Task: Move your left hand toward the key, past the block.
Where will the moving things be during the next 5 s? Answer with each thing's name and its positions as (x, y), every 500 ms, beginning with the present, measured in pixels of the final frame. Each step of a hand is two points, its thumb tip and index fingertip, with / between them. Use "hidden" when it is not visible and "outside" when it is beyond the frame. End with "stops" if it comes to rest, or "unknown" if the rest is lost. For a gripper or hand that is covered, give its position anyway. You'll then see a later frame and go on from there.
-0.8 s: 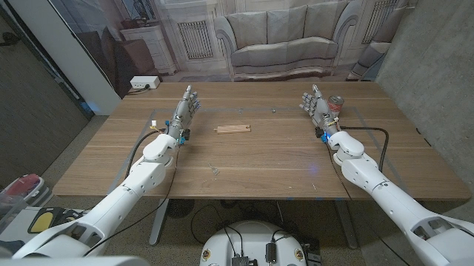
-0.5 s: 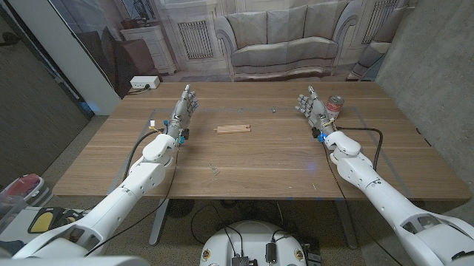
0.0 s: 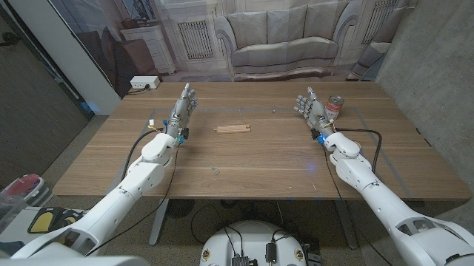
left robot hand: (188, 83)/(193, 91) (186, 85)/(192, 90) (185, 87)/(191, 91) (182, 89)/(188, 93) (177, 91)/(184, 94) (174, 94)/(181, 95) (171, 97)/(179, 98) (171, 100)/(179, 100) (171, 103)/(179, 103) (170, 108)/(178, 106) (174, 114)/(179, 109)

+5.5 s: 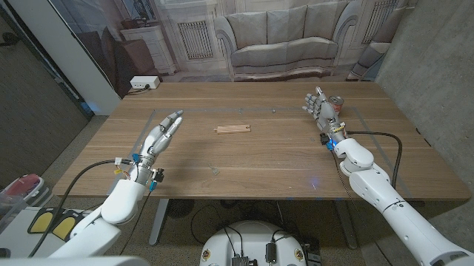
left robot hand: (181, 118)/(182, 112) (189, 126)/(187, 116) (195, 134)/(189, 121) (199, 140)/(190, 125) (205, 144)/(194, 127) (211, 147)/(198, 128) (214, 149)/(201, 129) (217, 151)/(205, 131) (222, 153)/(210, 134) (225, 157)/(214, 139) (227, 162)/(217, 144)
right robot hand: (318, 87)/(307, 95) (320, 83)/(310, 91) (323, 80)/(313, 87) (327, 77)/(316, 85) (330, 77)/(318, 85) (332, 77)/(320, 85) (333, 77)/(321, 85) (334, 77)/(322, 85) (336, 77)/(324, 85) stops

